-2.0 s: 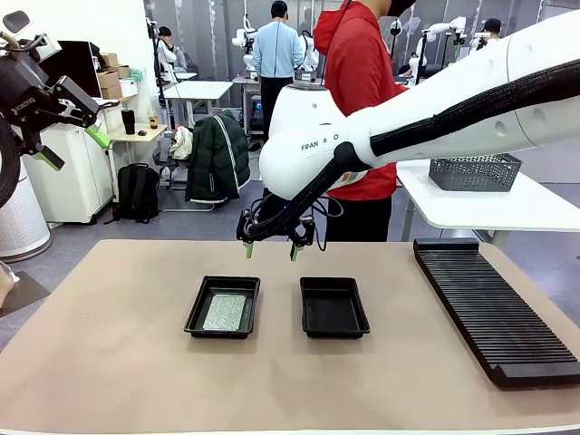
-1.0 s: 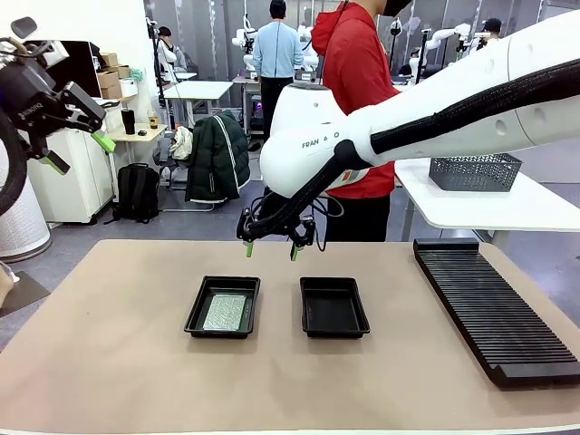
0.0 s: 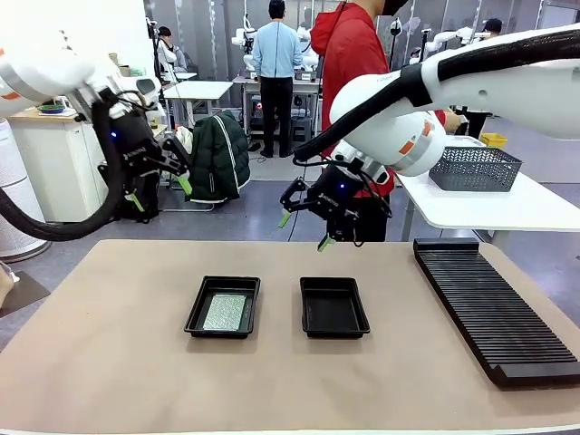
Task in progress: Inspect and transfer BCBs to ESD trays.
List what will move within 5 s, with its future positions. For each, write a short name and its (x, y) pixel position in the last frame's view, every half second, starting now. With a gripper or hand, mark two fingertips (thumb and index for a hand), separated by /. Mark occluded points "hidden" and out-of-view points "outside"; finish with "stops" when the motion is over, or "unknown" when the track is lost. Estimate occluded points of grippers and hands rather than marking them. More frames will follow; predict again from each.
hand on the left: (459, 116)/(462, 122) outside outside outside outside outside outside outside (395, 139)/(397, 148) (353, 181)/(350, 191) (303, 217)/(300, 226)
robot's left gripper: (190, 195)/(148, 209) (206, 226)/(164, 236) (209, 250)/(169, 254) (210, 268)/(171, 269) (219, 286)/(181, 286) (218, 301)/(182, 299) (217, 309)/(181, 307) (217, 308)/(182, 307) (213, 310)/(184, 309) (205, 307)/(186, 306) (201, 307)/(192, 307)
robot's right gripper: (317, 248)/(282, 226) (320, 242)/(288, 216) (319, 246)/(289, 218) (322, 252)/(294, 222) stops

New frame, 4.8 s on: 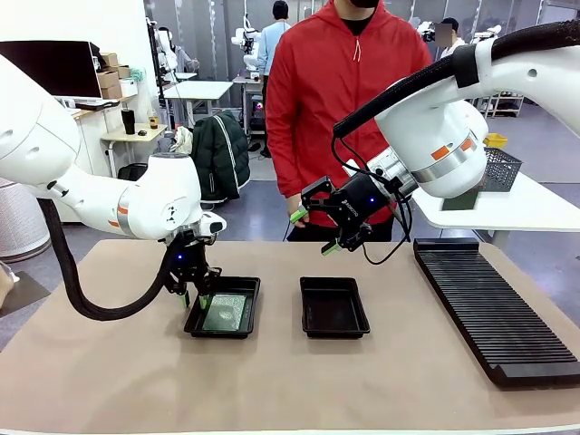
black plastic tray: (223, 306) (218, 306) (218, 306) (216, 305) (210, 298) (186, 293) (140, 298) (107, 304) (93, 308) (96, 312) (98, 315)
green circuit board: (225, 312) (220, 312) (220, 312) (217, 311) (212, 305) (190, 301) (145, 307) (112, 314) (97, 318) (100, 321) (101, 324)
green circuit board: (462, 194) (500, 239) (496, 279) (495, 296) stops
hand on the left: (304, 217)/(302, 227) (300, 216)/(296, 224) (301, 212)/(298, 221) (300, 212)/(295, 220) (293, 222)/(289, 229) (298, 233)/(294, 242) (328, 233)/(324, 242) outside outside outside outside
hand on the right: outside (498, 224)/(506, 229) (496, 266)/(503, 272) (502, 266)/(516, 273) (450, 226)/(461, 233) (410, 203)/(415, 208) outside outside outside outside outside
robot's left gripper: (201, 308)/(190, 307) (198, 306)/(195, 306) (198, 307)/(197, 307) (196, 305)/(195, 305) (190, 299)/(189, 299) (167, 292)/(166, 292) (119, 300)/(118, 300) (76, 306)/(75, 306) (75, 307)/(74, 308) (79, 314)/(78, 314) (80, 314)/(79, 314)

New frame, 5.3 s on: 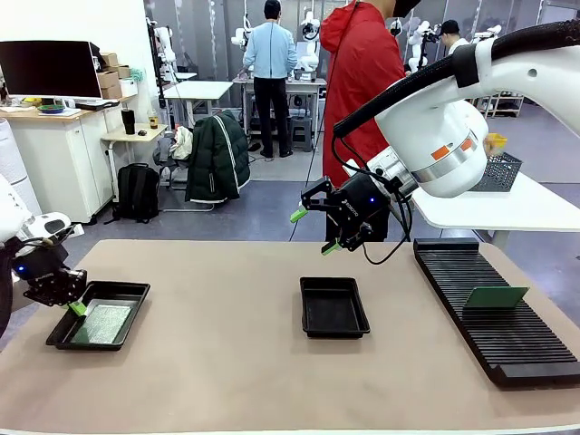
hand on the right: (485, 152)/(489, 157) outside outside outside outside outside outside outside outside (434, 99)/(439, 105) (432, 99)/(437, 105)
robot's left gripper: (85, 312)/(74, 315) (84, 301)/(52, 308) (77, 275)/(35, 279) (73, 259)/(31, 260) stops
robot's right gripper: (321, 251)/(293, 220) (321, 251)/(293, 220) (321, 251)/(293, 220) (321, 251)/(293, 220) (321, 251)/(293, 220) (321, 251)/(293, 220) (321, 251)/(293, 220) (321, 250)/(293, 220) (369, 226)/(341, 199) (440, 185)/(423, 171) (491, 156)/(494, 156)

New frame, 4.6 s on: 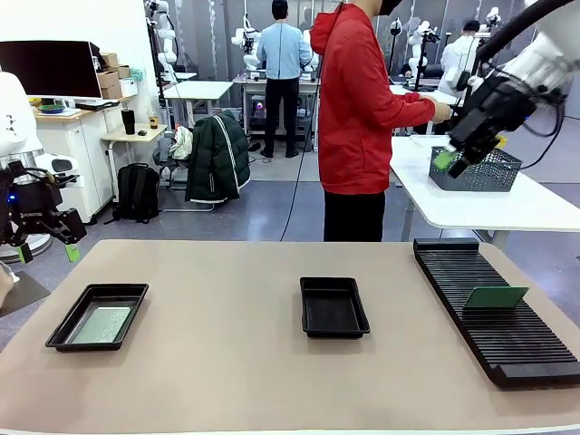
hand on the left: (448, 106)/(451, 112) (449, 103)/(454, 115) (453, 103)/(456, 115) (457, 106)/(457, 115) (459, 107)/(460, 116) (458, 105)/(461, 114) (456, 104)/(459, 112) (455, 105)/(459, 117) (456, 111)/(459, 118) (430, 130)/(429, 140) (396, 179)/(390, 190)
hand on the right: (434, 99)/(439, 105) (431, 99)/(437, 105) (426, 101)/(433, 107) (421, 104)/(428, 109) (420, 104)/(427, 109) (421, 103)/(427, 108) (421, 101)/(428, 108) (426, 101)/(433, 109) (437, 100)/(443, 107) (437, 132)/(442, 138) (440, 145)/(448, 147)
robot's right gripper: (451, 176)/(439, 166) (499, 153)/(505, 156) (538, 148)/(555, 160) (567, 157)/outside (571, 163)/outside (571, 162)/outside (567, 170)/outside (550, 201)/outside (527, 235)/(556, 264) (504, 257)/(531, 286) (483, 277)/(506, 305)

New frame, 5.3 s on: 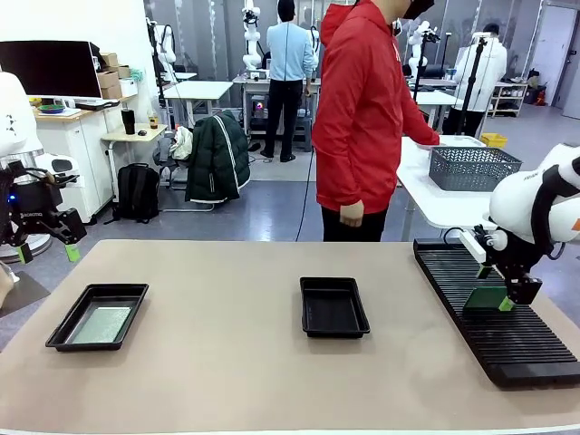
green circuit board: (496, 297) (496, 297) (496, 297) (496, 297) (496, 297) (495, 297) (495, 293) (496, 282) (507, 256) (531, 206) (556, 157)
hand on the left: (361, 220)/(357, 227) (355, 211)/(352, 218) (353, 211)/(349, 218) (357, 215)/(353, 222) (375, 222)/(370, 229) (386, 226)/(381, 233) (391, 222)/(387, 229) (394, 213)/(389, 221) (393, 208)/(388, 215) (388, 206)/(383, 213) (383, 203)/(378, 211)
robot's right gripper: (482, 280)/(503, 309) (486, 281)/(505, 310) (486, 282)/(504, 310) (487, 283)/(503, 307) (491, 287)/(501, 303) (495, 292)/(500, 300) (497, 295)/(498, 297) (497, 293)/(498, 294) (507, 256)/(508, 256) (543, 188)/(544, 189) (570, 148)/(571, 148)

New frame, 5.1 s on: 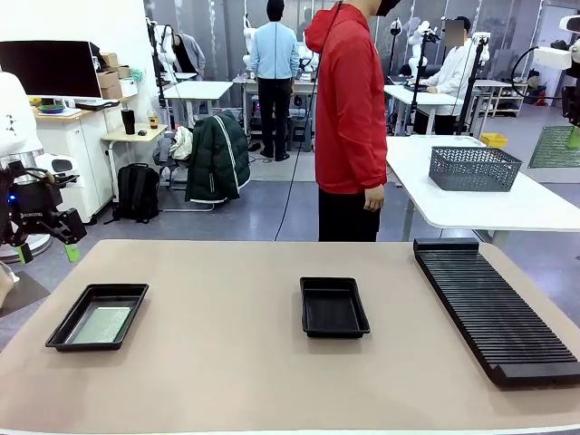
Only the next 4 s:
green circuit board: (561, 147) (559, 149) (559, 149) (552, 153) (514, 179) (475, 204) (437, 228) (399, 252) (361, 276)
hand on the left: (382, 203)/(377, 210) (387, 200)/(382, 208) (388, 200)/(382, 208) (388, 206)/(382, 214) (387, 214)/(382, 222) (387, 221)/(381, 230) (387, 224)/(380, 232) stops
robot's right gripper: (571, 146)/(572, 146) (569, 148)/(570, 148) (569, 148)/(570, 148) (558, 154)/(559, 154) (525, 167)/(525, 167) (475, 203)/(475, 203) (428, 247)/(427, 246) (381, 267)/(381, 267) (357, 278)/(356, 278)

